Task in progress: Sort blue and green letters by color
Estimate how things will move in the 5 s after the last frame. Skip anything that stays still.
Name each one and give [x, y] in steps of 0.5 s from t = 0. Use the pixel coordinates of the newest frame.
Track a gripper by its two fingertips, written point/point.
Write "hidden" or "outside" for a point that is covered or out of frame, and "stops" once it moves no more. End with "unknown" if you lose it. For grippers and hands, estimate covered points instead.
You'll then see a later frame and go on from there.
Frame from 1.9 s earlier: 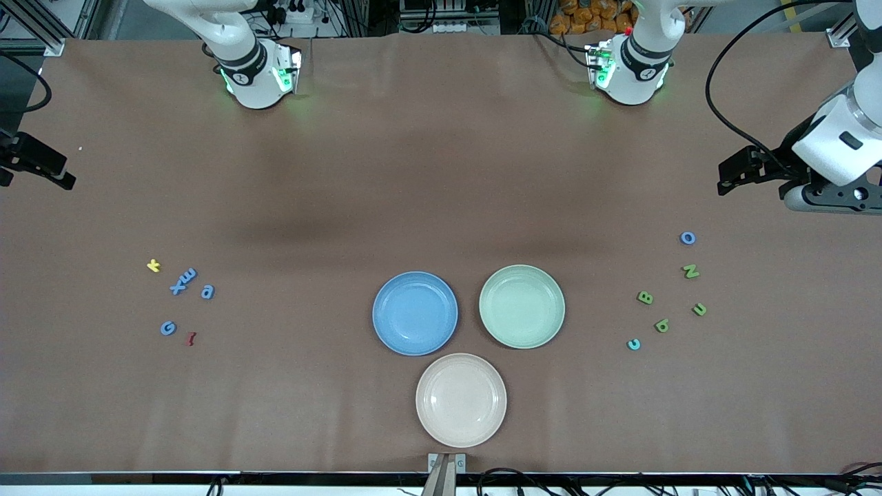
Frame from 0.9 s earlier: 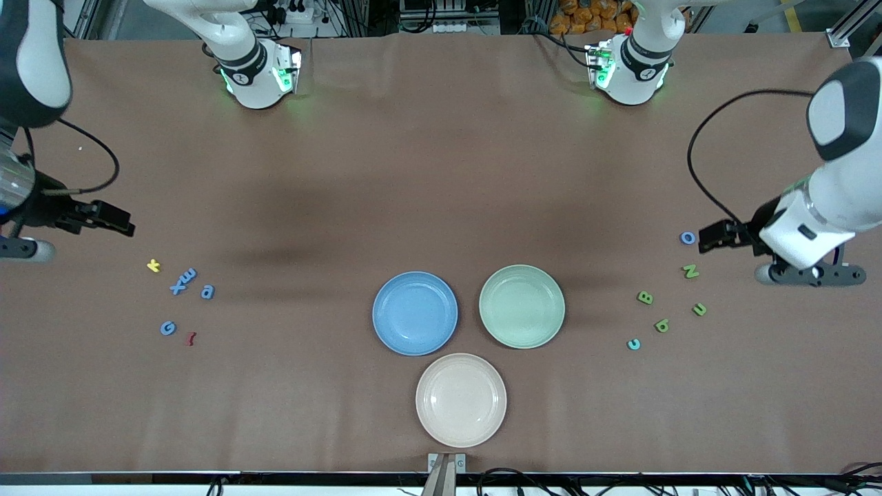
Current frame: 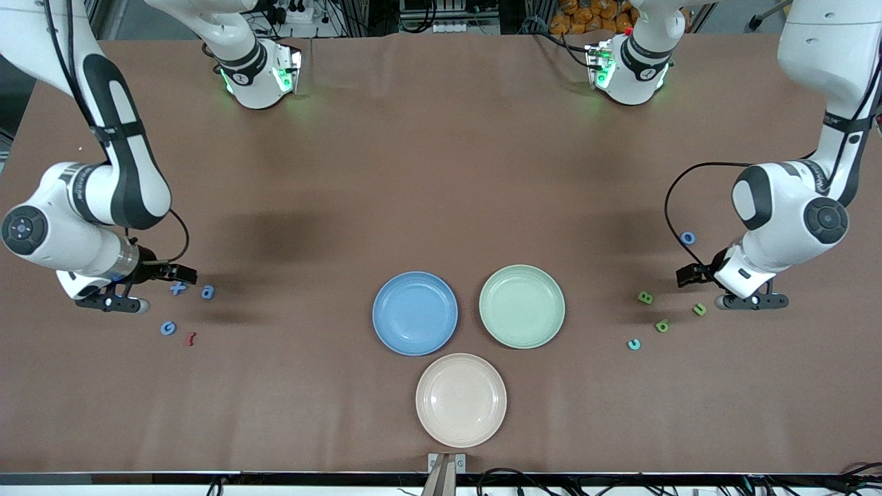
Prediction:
blue letter B: [208, 292] [208, 292] [208, 292] [208, 292] [209, 291] [219, 293] [244, 300] [307, 302] [370, 302] [391, 305] [390, 306]
green letter N: hidden hidden [690, 271] [690, 271] [668, 278] [614, 288] [545, 291] [528, 300] stops
robot's left gripper: [680, 285]/[717, 285] [671, 280]/[706, 280] [676, 274]/[708, 274] [686, 275]/[699, 275] [677, 286]/[691, 286] [609, 294]/[623, 292] [536, 295]/[549, 292] [525, 301]/[558, 292] [564, 307]/[601, 299] [617, 308]/[656, 306] [626, 302]/[662, 304]
robot's right gripper: [156, 275]/[193, 279] [176, 284]/[209, 290] [187, 287]/[219, 293] [192, 287]/[223, 292] [202, 292]/[215, 293] [205, 293]/[214, 294] [226, 299]/[235, 301] [302, 303]/[311, 307] [377, 296]/[384, 304] [387, 298]/[399, 315] [335, 314]/[360, 338]

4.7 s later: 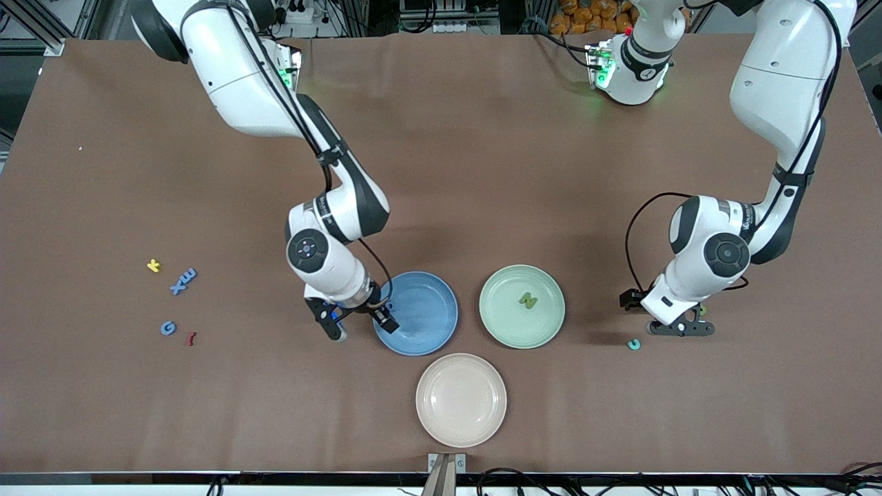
blue letter E: [189, 276] hidden hidden [189, 276] [189, 276] [189, 276] [189, 276] [189, 276] [189, 276] [189, 276] [208, 281]
green letter B: hidden hidden [645, 298] [636, 298] [598, 299] [544, 297] [535, 303] stops
robot's left gripper: [627, 308]/[664, 308] [624, 299]/[660, 301] [629, 300]/[654, 301] [640, 299]/[654, 300] [609, 305]/[624, 305] [545, 301]/[559, 299] [530, 305]/[564, 299] [593, 315]/[632, 314] [641, 315]/[679, 321] [650, 319]/[687, 327] [645, 321]/[682, 329]
robot's right gripper: [373, 300]/[393, 325] [303, 321]/[331, 341] [243, 321]/[273, 338] [199, 293]/[229, 310] [171, 272]/[199, 289] [178, 269]/[203, 287] [180, 264]/[205, 282] [173, 266]/[198, 284] [173, 266]/[197, 284] [181, 272]/[192, 280] [187, 278]/[195, 283]

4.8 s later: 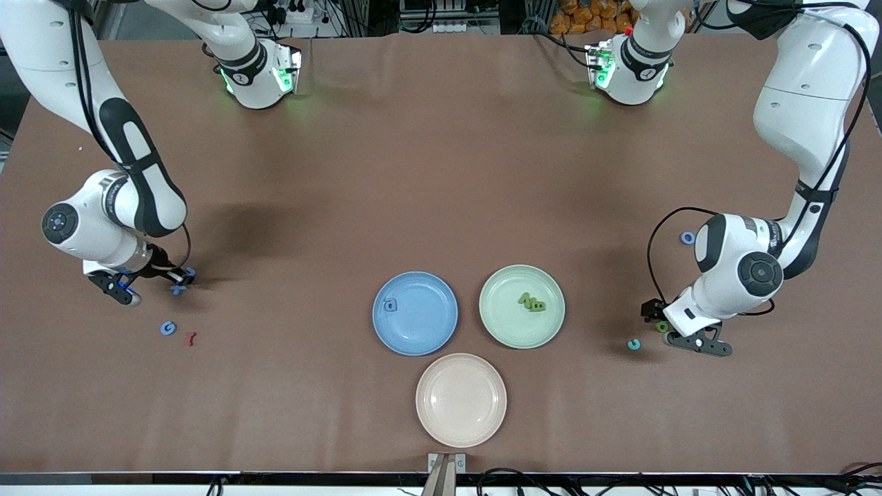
blue letter E: [189, 276] [240, 290] [292, 303] [343, 317] [365, 321] [387, 325] [404, 328] stops
green letter P: [661, 327] [653, 326] [644, 326] [634, 325] [595, 313] [555, 302] [526, 293] stops
robot's left gripper: [647, 320]/[685, 328] [645, 323]/[676, 330] [652, 329]/[664, 331] [629, 328]/[641, 330] [567, 314]/[580, 313] [529, 304]/[549, 301] [558, 317]/[596, 313] [623, 320]/[662, 324] [675, 309]/[714, 318] [688, 301]/[726, 310] [680, 301]/[717, 310]
robot's right gripper: [182, 274]/[190, 279] [200, 290]/[208, 295] [268, 303]/[275, 310] [340, 315]/[345, 323] [395, 318]/[399, 328] [386, 310]/[398, 341] [335, 327]/[355, 355] [281, 323]/[309, 341] [212, 324]/[246, 328] [160, 328]/[197, 315] [130, 333]/[167, 314]

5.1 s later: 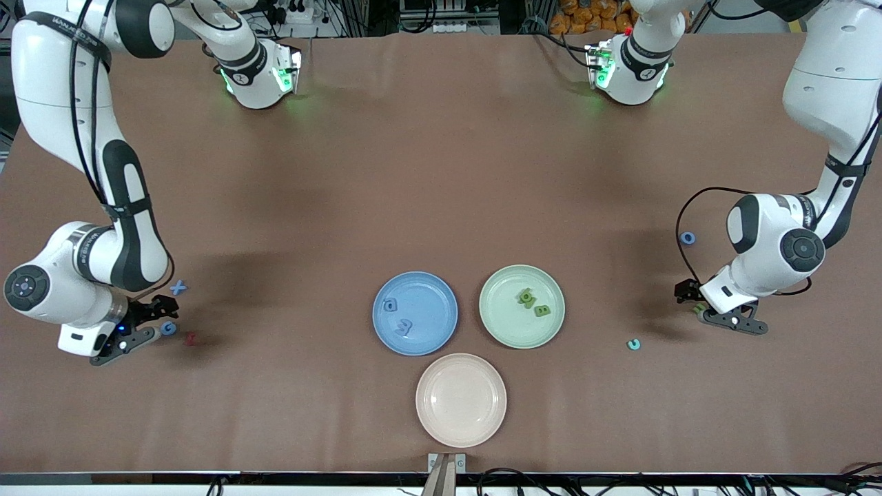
blue letter G: [168, 328] hidden hidden hidden hidden hidden hidden hidden hidden hidden [413, 311]
green letter U: [699, 310] [699, 310] [699, 310] [670, 314] [611, 316] [550, 309] [533, 317] stops
robot's left gripper: [680, 301]/[717, 310] [680, 302]/[715, 309] [691, 308]/[703, 311] [680, 316]/[692, 318] [596, 316]/[609, 316] [538, 303]/[551, 302] [533, 303]/[566, 299] [603, 319]/[642, 319] [678, 326]/[720, 326] [709, 278]/[761, 277] [716, 218]/[770, 216]
robot's right gripper: [137, 334]/[173, 314] [154, 335]/[186, 314] [153, 335]/[185, 314] [162, 335]/[186, 319] [167, 335]/[179, 327] [172, 342]/[184, 334] [217, 343]/[229, 337] [305, 329]/[318, 328] [379, 307]/[391, 312] [390, 299]/[409, 313] [313, 312]/[346, 327]

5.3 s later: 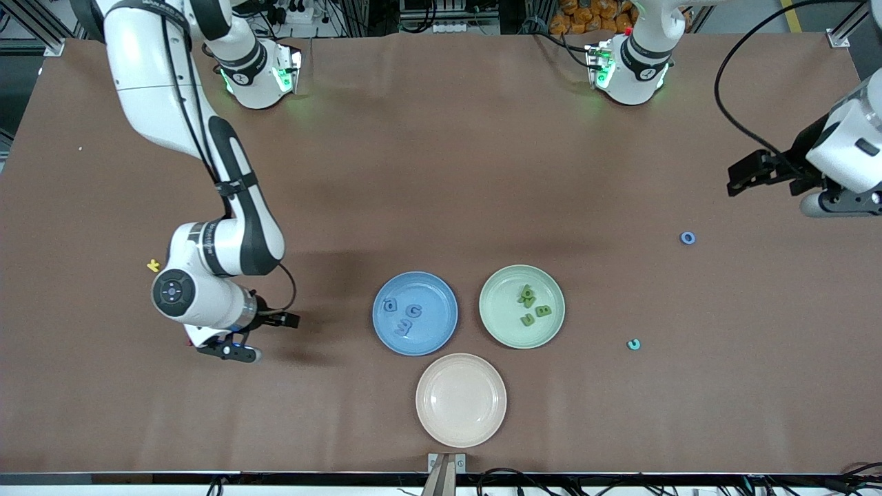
robot's left gripper: [730, 194]/[787, 193] [754, 165]/[814, 164] [752, 166]/[811, 165] [746, 177]/[805, 177] [736, 181]/[794, 182] [733, 188]/[791, 189] [734, 192]/[792, 193] stops
robot's right gripper: [262, 315]/[297, 323] [207, 309]/[243, 303] [174, 301]/[208, 285] [158, 291]/[191, 276] [160, 290]/[193, 275] [159, 292]/[192, 276] [162, 293]/[195, 278] [170, 292]/[188, 284] [175, 297]/[187, 291] [239, 316]/[252, 313] [332, 311]/[344, 315]

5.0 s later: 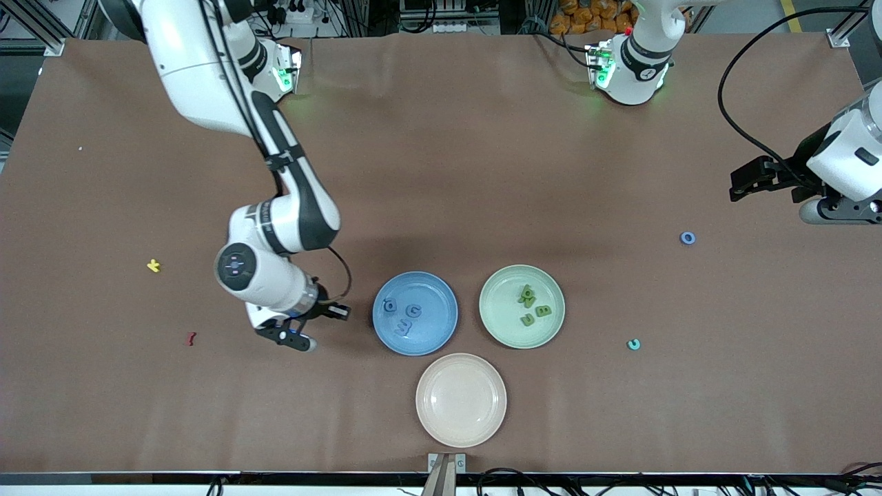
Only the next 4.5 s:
robot's right gripper: [331, 311]/[343, 315] [382, 320]/[390, 329] [372, 313]/[394, 338] [308, 320]/[340, 337] [252, 307]/[289, 315] [226, 276]/[264, 281] [210, 250]/[250, 254] [177, 234]/[223, 235] [103, 191]/[157, 188] [70, 182]/[128, 181]

